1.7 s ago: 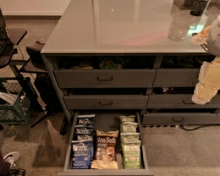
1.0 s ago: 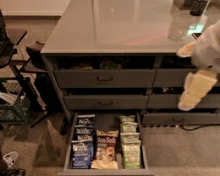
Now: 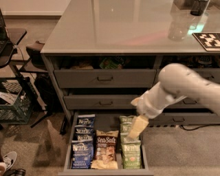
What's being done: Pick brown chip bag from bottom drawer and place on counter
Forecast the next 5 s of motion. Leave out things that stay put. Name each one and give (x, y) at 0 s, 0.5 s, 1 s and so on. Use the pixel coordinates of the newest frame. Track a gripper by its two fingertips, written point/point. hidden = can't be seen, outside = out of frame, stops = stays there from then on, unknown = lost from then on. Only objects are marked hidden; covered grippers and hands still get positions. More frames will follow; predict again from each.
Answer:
robot gripper: (130, 138)/(132, 103) (117, 134)/(125, 104) (112, 130)/(122, 104) (112, 128)/(123, 104) (111, 137)/(122, 114) (109, 146)/(119, 125) (107, 151)/(115, 130) (107, 151)/(115, 131) (105, 153)/(113, 134) (101, 157)/(111, 138) (99, 159)/(109, 140)

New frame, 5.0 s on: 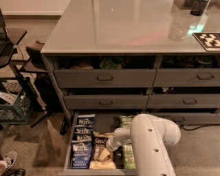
brown chip bag: (103, 151) (103, 151) (102, 151) (102, 150) (101, 150) (99, 139) (96, 129) (98, 131) (99, 134) (101, 144) (102, 143)
robot gripper: (99, 159)/(109, 140) (101, 156)/(107, 143) (102, 153)/(106, 144) (102, 149)/(104, 144) (102, 146)/(103, 143) (99, 136)/(100, 133) (95, 126)/(97, 123) (97, 127)/(98, 125) (97, 130)/(99, 127) (99, 138)/(101, 136) (101, 138)/(102, 135)

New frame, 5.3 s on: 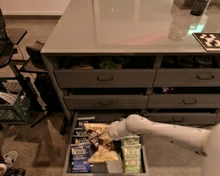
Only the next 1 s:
brown chip bag: (101, 144) (107, 135) (108, 120)
robot gripper: (101, 137)/(102, 134) (106, 129)/(108, 126) (107, 114)/(108, 111)

